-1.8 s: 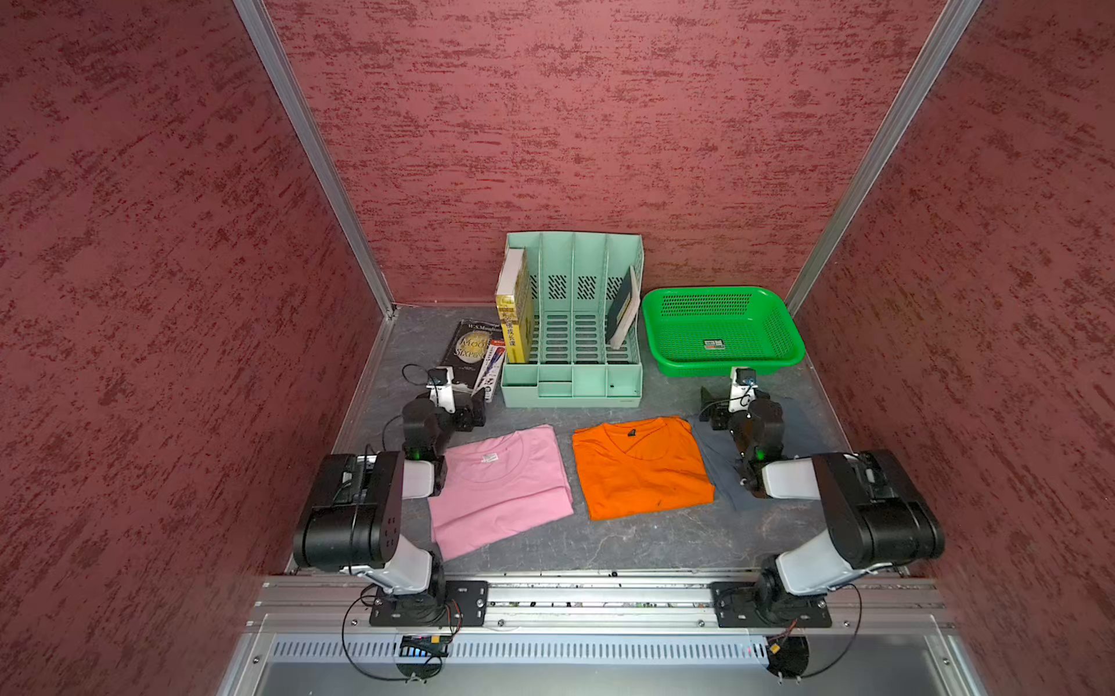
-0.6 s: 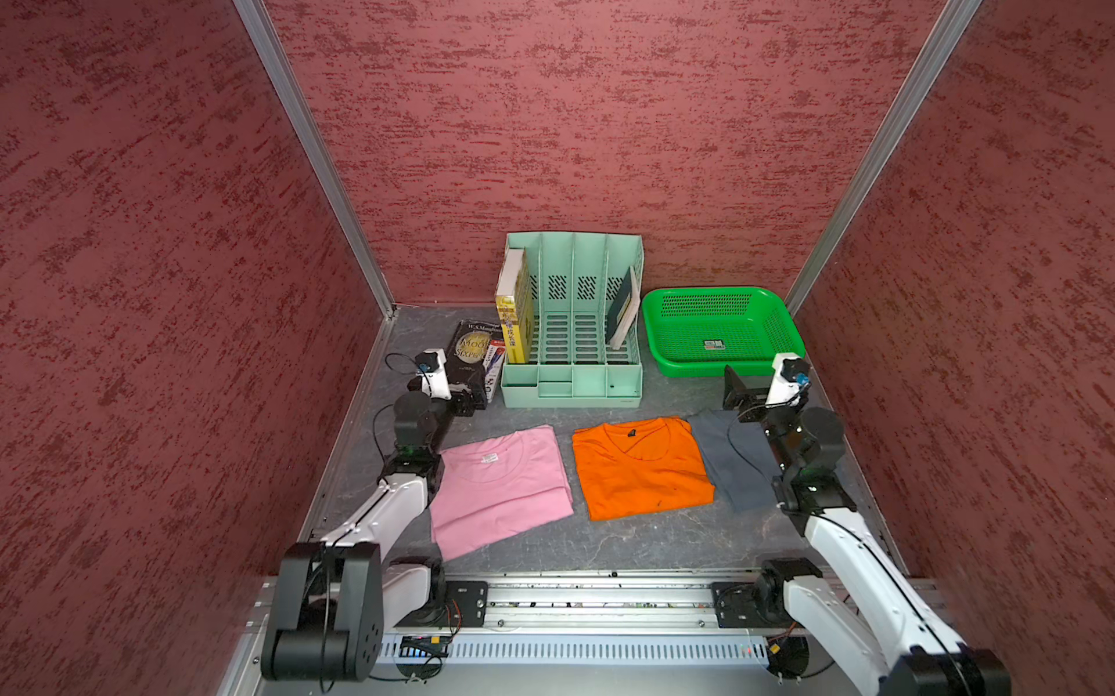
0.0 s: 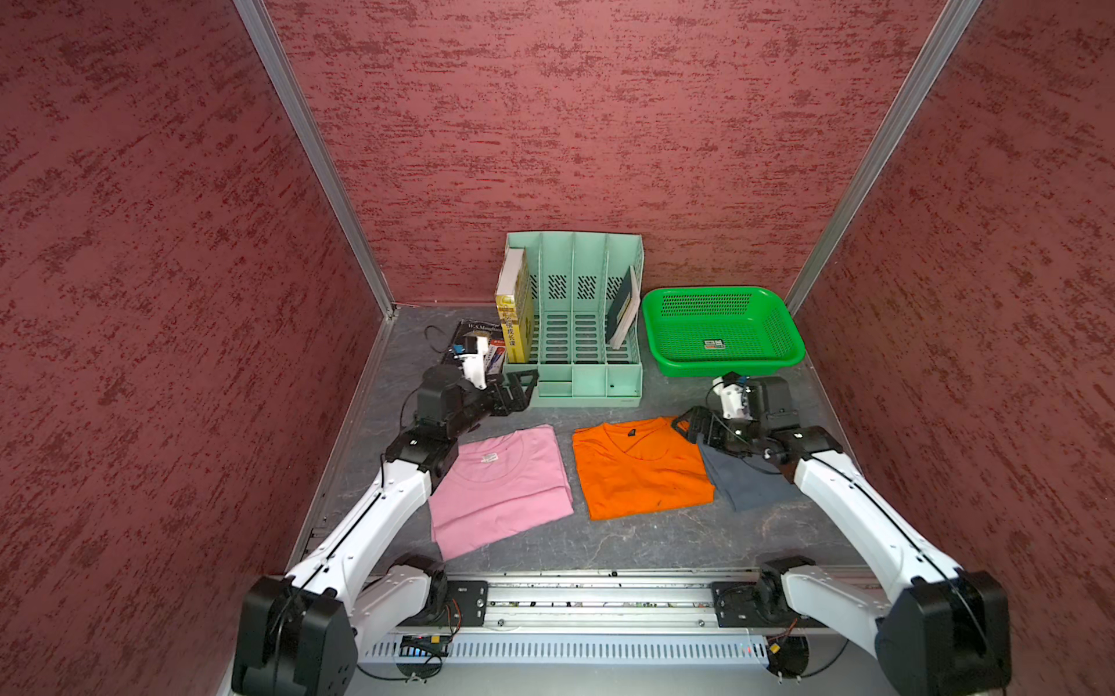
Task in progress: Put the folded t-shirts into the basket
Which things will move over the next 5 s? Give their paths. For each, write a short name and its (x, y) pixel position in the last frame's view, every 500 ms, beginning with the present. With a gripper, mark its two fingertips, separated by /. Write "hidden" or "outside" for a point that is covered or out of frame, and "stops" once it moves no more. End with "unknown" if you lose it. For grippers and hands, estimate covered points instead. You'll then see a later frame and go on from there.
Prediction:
pink folded t-shirt: (500, 489) (500, 489) (498, 489) (496, 489) (466, 491) (450, 492) (443, 495) (431, 501) (422, 505) stops
orange folded t-shirt: (641, 466) (639, 470) (632, 479) (625, 487) stops
robot's left gripper: (504, 377)/(537, 374) (548, 404)/(584, 411) (533, 402)/(569, 404) (493, 477)/(518, 458) (447, 478)/(460, 450) (428, 477)/(447, 444) (418, 472)/(442, 434) (422, 468)/(448, 432) (462, 443)/(497, 417) (529, 436)/(570, 433) (578, 464)/(616, 469)
robot's right gripper: (670, 425)/(702, 435) (618, 496)/(650, 499) (595, 522)/(630, 518) (604, 501)/(643, 497) (598, 505)/(635, 497) (558, 509)/(593, 496) (490, 493)/(518, 480) (478, 537)/(490, 530) (510, 499)/(541, 481) (608, 476)/(643, 472) (681, 437)/(717, 453)

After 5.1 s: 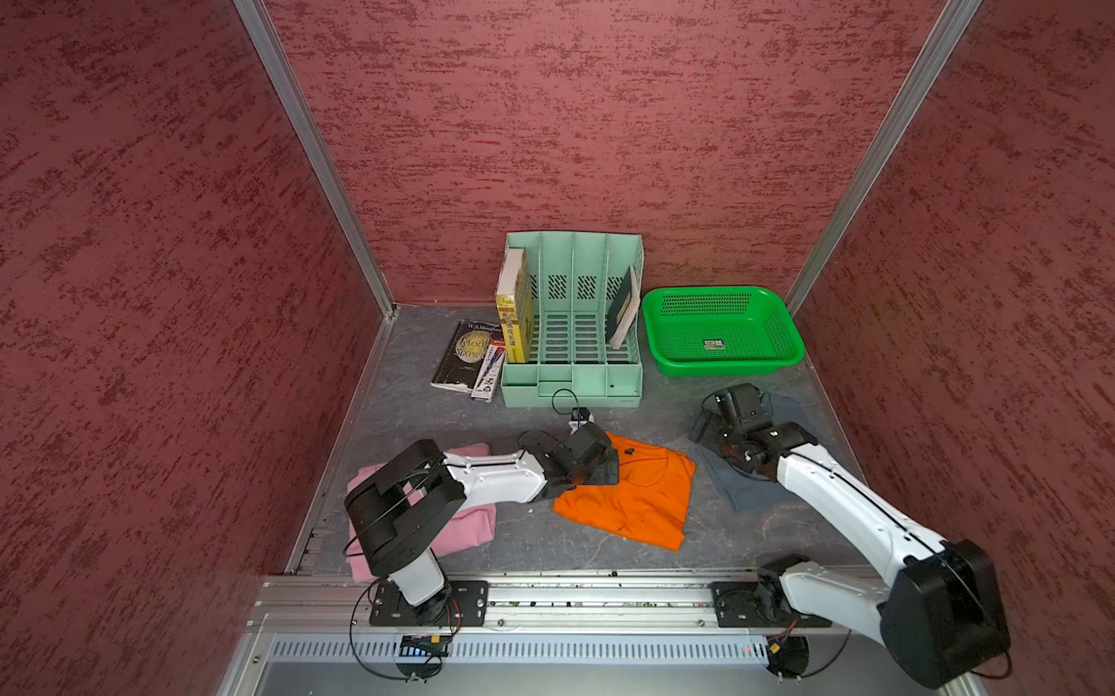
orange folded t-shirt: (629, 487) (578, 477) (568, 475) stops
grey folded t-shirt: (765, 451) (762, 458) (759, 480) (758, 485) (758, 485) (758, 485) (758, 485) (758, 485) (755, 489) (742, 505) (722, 514)
green plastic basket: (721, 329) (721, 329) (721, 329) (721, 329) (722, 334) (723, 350) stops
robot's left gripper: (575, 464)/(615, 465) (516, 471)/(554, 456) (524, 469)/(565, 463) (542, 467)/(585, 471) (540, 472)/(584, 479) (550, 476)/(593, 486) (619, 458)/(658, 478) (672, 469)/(699, 483) (695, 482)/(697, 483) (692, 533)/(694, 536) (672, 539)/(673, 542)
robot's right gripper: (694, 429)/(730, 449) (713, 446)/(744, 473) (726, 473)/(758, 504) (709, 366)/(733, 401) (690, 361)/(711, 388) (726, 398)/(755, 427) (749, 436)/(789, 469) (751, 442)/(791, 477) (749, 441)/(789, 476) (724, 452)/(762, 476) (679, 453)/(720, 462)

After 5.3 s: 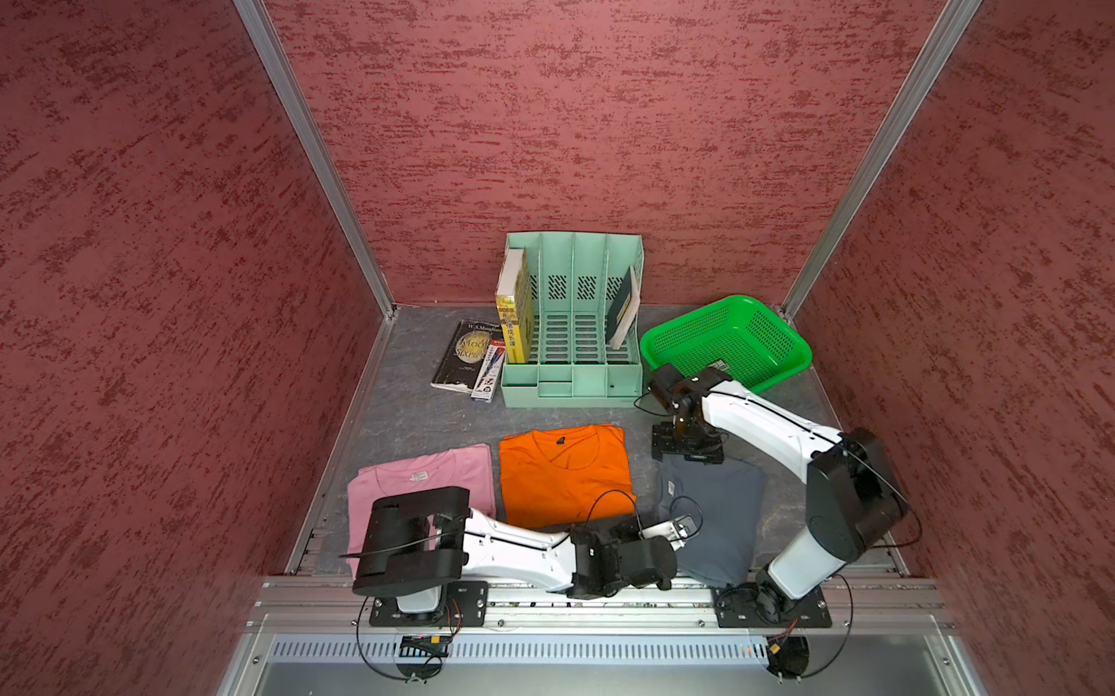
grey folded t-shirt: (711, 519) (705, 520) (700, 522) (690, 508) (718, 465) (753, 415) (755, 382) (746, 377) (737, 372) (735, 370) (733, 362)
robot's left gripper: (662, 534)/(663, 536) (661, 535)/(663, 537) (653, 533)/(654, 536) (648, 532)/(649, 534) (663, 476)/(665, 478) (721, 432)/(722, 435) (704, 372)/(705, 373) (690, 359)/(692, 361) (686, 344)/(687, 346) stops
robot's right gripper: (662, 459)/(703, 462) (642, 463)/(681, 461) (652, 458)/(680, 455) (664, 445)/(667, 445) (738, 402)/(741, 403) (814, 357)/(817, 360) (796, 328)/(799, 330) (780, 318)/(783, 320) (771, 317)/(773, 319) (759, 313)/(760, 316) (757, 299)/(758, 301)

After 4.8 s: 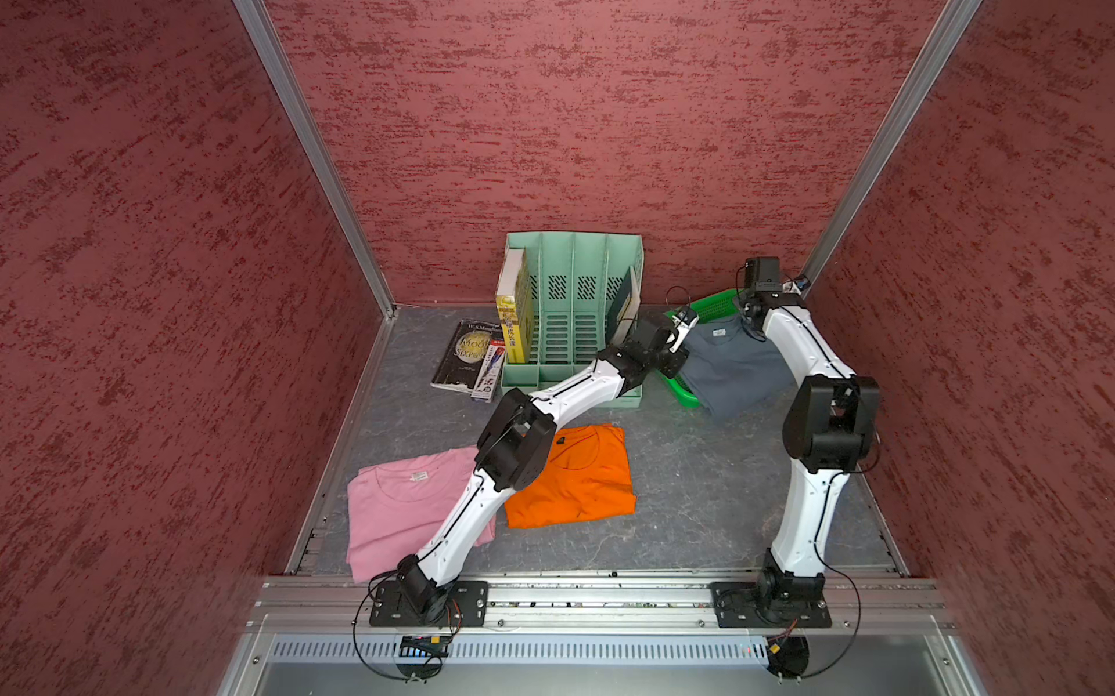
grey folded t-shirt: (733, 365) (732, 355) (742, 376) (765, 426) (771, 453) (780, 463) (801, 465) (790, 455) (776, 452) (764, 451) (749, 449)
green plastic basket: (725, 346) (725, 339) (730, 350) (741, 396) (742, 422) (742, 432) (742, 435) stops
robot's left gripper: (680, 343)/(682, 344) (682, 332)/(683, 333) (705, 380)/(707, 381) (721, 446)/(723, 448) (728, 474)/(730, 475) (738, 471)/(740, 474) (753, 463)/(755, 466) (738, 434)/(740, 437) (711, 436)/(713, 438) (703, 438)/(705, 440) (687, 435)/(688, 437)
robot's right gripper: (757, 308)/(759, 310) (759, 303)/(760, 305) (771, 357)/(773, 359) (784, 390)/(786, 393) (796, 411)/(798, 414) (818, 408)/(820, 411) (866, 398)/(868, 402) (859, 401)/(862, 404) (826, 400)/(828, 403) (801, 394)/(803, 397) (775, 388)/(777, 390)

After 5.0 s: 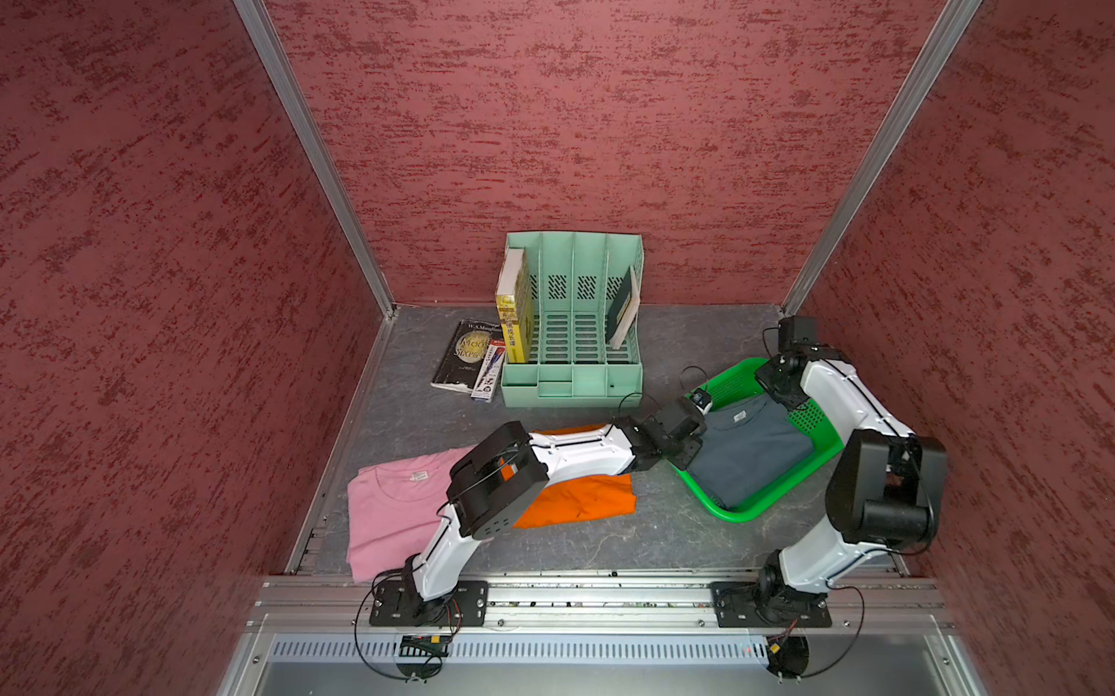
grey folded t-shirt: (749, 449) (746, 448) (738, 447) (721, 453) (716, 456) (720, 463) (735, 470) (735, 463) stops
green plastic basket: (751, 437) (750, 437) (741, 441) (729, 445) (727, 447) (729, 454) (740, 459) (740, 454) stops
robot's left gripper: (687, 436)/(689, 437) (684, 429)/(686, 431) (675, 426)/(689, 438) (649, 409)/(675, 427) (627, 419)/(648, 431) (644, 428)/(651, 431) (652, 444)/(661, 447) (648, 452)/(657, 453) stops
robot's right gripper: (775, 389)/(777, 391) (765, 386)/(768, 388) (751, 379)/(765, 392) (737, 392)/(753, 406) (707, 450)/(723, 459) (737, 455)/(753, 460) (732, 437)/(750, 445) (713, 454)/(728, 461) (733, 457)/(750, 463) (704, 434)/(719, 443) (693, 449)/(702, 456)

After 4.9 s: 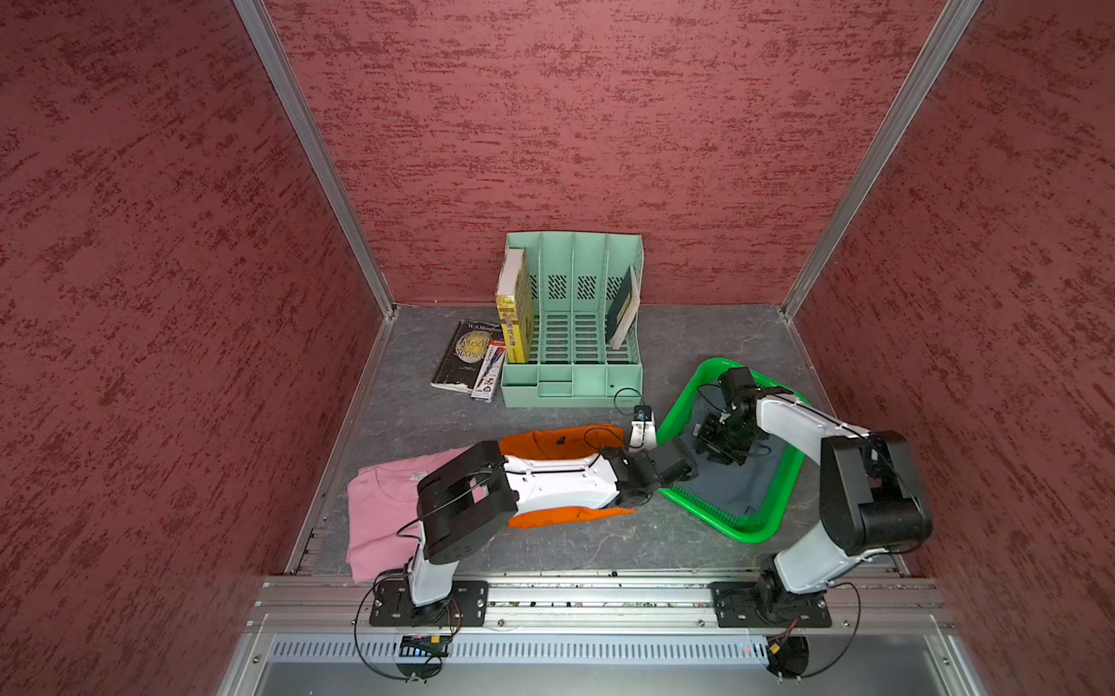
orange folded t-shirt: (568, 475) (568, 475) (568, 475) (568, 475) (566, 474) (571, 476) (603, 487) (603, 487) (601, 494) (593, 497) (599, 507)
grey folded t-shirt: (733, 456) (730, 456) (730, 442) (733, 425) stops
green plastic basket: (737, 449) (735, 447) (739, 430) stops
robot's left gripper: (646, 455)/(655, 455) (646, 451)/(655, 452) (652, 416)/(665, 420) (633, 381)/(659, 389) (490, 426)/(521, 418) (481, 444)/(514, 434) (510, 476)/(542, 473) (533, 467)/(554, 464) (536, 472)/(538, 472) (538, 479)/(540, 480) (568, 501)/(570, 502)
robot's right gripper: (696, 452)/(706, 458) (687, 437)/(701, 447) (711, 417)/(728, 428) (686, 463)/(705, 470) (605, 505)/(626, 502) (616, 507)/(631, 507) (626, 480)/(649, 479) (618, 441)/(641, 442) (605, 447)/(629, 443) (579, 434)/(610, 440) (567, 444)/(599, 448)

